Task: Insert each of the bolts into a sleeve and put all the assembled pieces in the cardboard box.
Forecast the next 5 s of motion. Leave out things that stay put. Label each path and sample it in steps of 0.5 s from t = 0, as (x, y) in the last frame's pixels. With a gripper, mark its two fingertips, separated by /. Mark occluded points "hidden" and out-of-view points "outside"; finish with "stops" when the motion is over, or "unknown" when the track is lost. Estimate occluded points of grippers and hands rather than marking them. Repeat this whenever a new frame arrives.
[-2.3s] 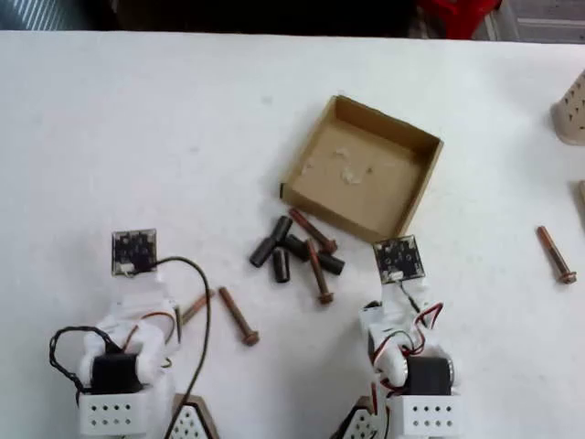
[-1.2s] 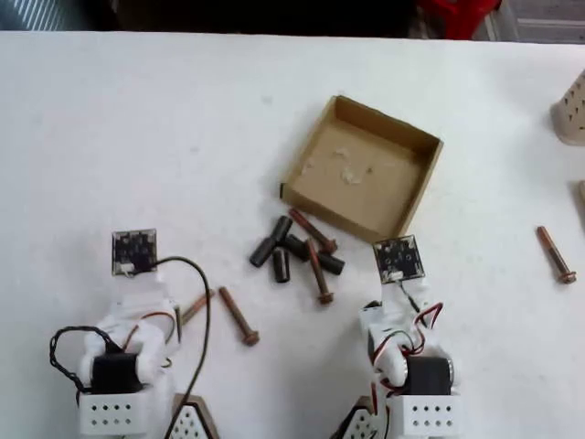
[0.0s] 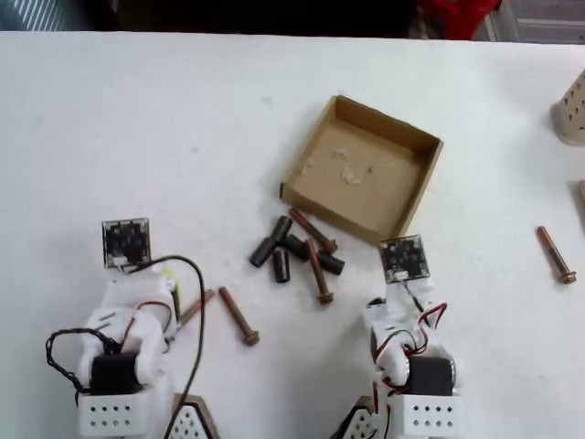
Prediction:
cardboard box: (362, 171) (362, 171) (362, 171) (362, 171) (362, 171) (362, 171) (320, 146) (282, 136) (267, 138) stops
left gripper: (149, 267)/(160, 266) (138, 235)/(150, 234) (166, 204)/(179, 204) (245, 170)/(265, 175) (287, 163)/(315, 174) (294, 179)/(307, 186) (253, 163)/(263, 166) (219, 162)/(227, 163) (204, 169)/(218, 171) (190, 183)/(211, 186) (152, 209)/(176, 209)
right gripper: (378, 299)/(389, 298) (397, 297)/(408, 297) (398, 296)/(409, 297) (398, 296)/(409, 297) (398, 296)/(409, 297) (398, 296)/(409, 297) (398, 296)/(409, 297) (398, 296)/(409, 297) (398, 296)/(409, 297) (407, 296)/(418, 298) (423, 289)/(434, 291)

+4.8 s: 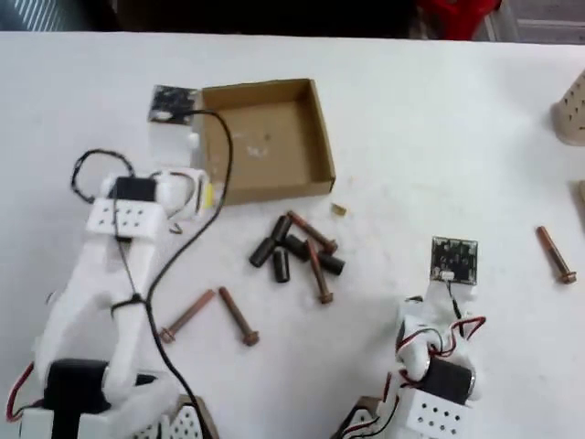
rusty bolt: (556, 254) (556, 254) hidden hidden hidden (552, 256) (549, 257) (546, 259) (545, 259) (545, 258) hidden
left gripper: (178, 195)/(202, 198) (113, 230)/(136, 226) (112, 237)/(135, 233) (110, 244)/(133, 240) stops
right gripper: (417, 296)/(428, 298) (432, 278)/(444, 281) (474, 260)/(490, 266) (515, 243)/(535, 252) (532, 242)/(556, 252) (543, 253)/(565, 261) (549, 256)/(568, 263) (543, 256)/(561, 260) (537, 254)/(552, 255) (535, 253)/(548, 252) (510, 247)/(522, 246)

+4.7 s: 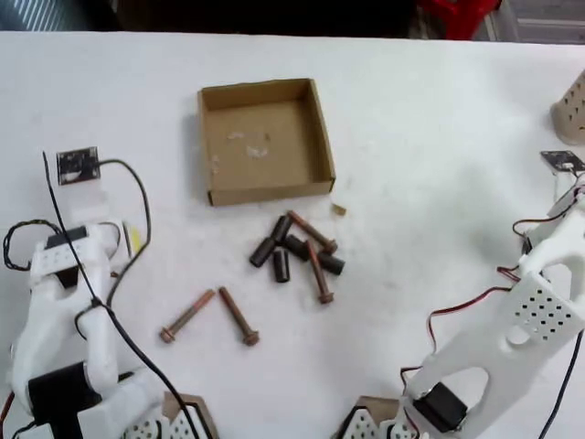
rusty bolt: (545, 258) hidden hidden hidden hidden hidden hidden (221, 246) (214, 251) (210, 254) (207, 255)
black sleeve: (262, 252) (262, 252) hidden hidden hidden hidden hidden (260, 256) (255, 263) hidden hidden
right gripper: (534, 253)/(547, 252) (494, 242)/(506, 241) (403, 245)/(414, 240) (312, 247)/(321, 239) (221, 249)/(229, 238) (233, 249)/(245, 239) (244, 249)/(262, 240) (248, 253)/(270, 244) (240, 265)/(263, 253) (238, 273)/(259, 260) (239, 279)/(258, 266)

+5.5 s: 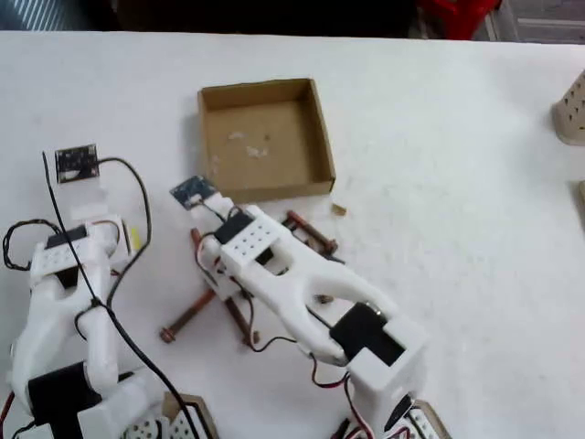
rusty bolt: (205, 256) (205, 256) (205, 256) (205, 256) (205, 256) (205, 256) (206, 256) (225, 243) (238, 234) stops
left gripper: (110, 244)/(133, 241) (110, 244)/(133, 241) (113, 244)/(136, 241) (122, 243)/(145, 241) (131, 243)/(154, 241) (163, 252)/(184, 260) (186, 262)/(205, 275) (215, 249)/(227, 263) (230, 233)/(237, 251) (230, 227)/(234, 247) (231, 224)/(233, 243)
right gripper: (240, 284)/(256, 273) (241, 285)/(255, 273) (267, 282)/(281, 272) (330, 275)/(345, 269) (393, 267)/(409, 266) (422, 280)/(439, 283) (431, 288)/(447, 292) stops

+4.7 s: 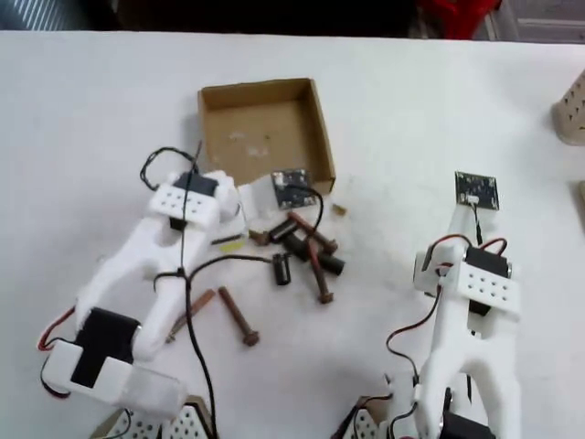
rusty bolt: (240, 231) (240, 231) (247, 230) hidden hidden (210, 220) (172, 219) (144, 214) (140, 210) stops
black sleeve: hidden hidden hidden hidden hidden hidden hidden hidden hidden (316, 193) (292, 188)
black sleeve: (282, 230) (282, 230) (284, 229) (292, 221) (295, 215) stops
rusty bolt: (312, 231) (312, 231) (313, 230) (319, 227) (323, 225) (323, 225) (323, 225) (323, 225) (323, 225) hidden hidden
left gripper: (230, 225)/(232, 246) (232, 223)/(233, 241) (250, 223)/(252, 238) (259, 221)/(261, 234) (253, 216)/(258, 227) (213, 207)/(223, 213) (171, 202)/(183, 206) (141, 195)/(153, 197) (138, 191)/(151, 192) stops
right gripper: (431, 288)/(447, 292) (431, 288)/(447, 292) (431, 288)/(447, 292) (431, 288)/(447, 292) (431, 288)/(447, 292) (428, 288)/(445, 291) (417, 286)/(433, 287) (390, 276)/(407, 275) (343, 242)/(360, 239) (306, 191)/(326, 188) (282, 188)/(302, 184)

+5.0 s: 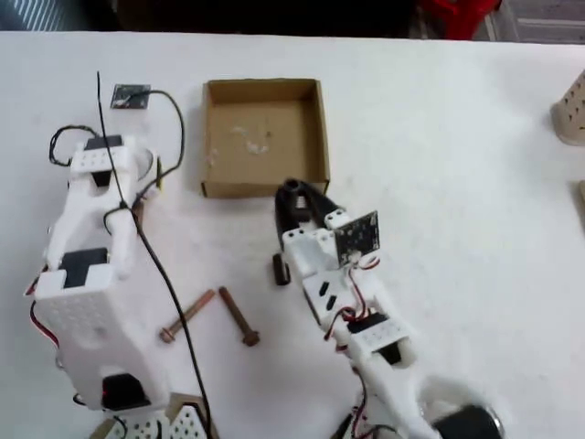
rusty bolt: (140, 210) (140, 210) (140, 210) (140, 210) (137, 198) hidden hidden (197, 159) (206, 171) (230, 183) (232, 183)
black sleeve: (292, 188) (271, 202) (270, 220) (268, 238) stops
left gripper: (138, 191)/(151, 192) (138, 191)/(151, 192) (138, 191)/(151, 192) (138, 191)/(151, 192) (134, 180)/(147, 181) (136, 158)/(149, 159) (153, 147)/(168, 147) (183, 156)/(201, 157) (199, 171)/(218, 172) (224, 184)/(244, 186) (226, 185)/(246, 185)
right gripper: (282, 188)/(302, 184) (262, 204)/(282, 197) (260, 222)/(279, 215) (259, 239)/(277, 231) stops

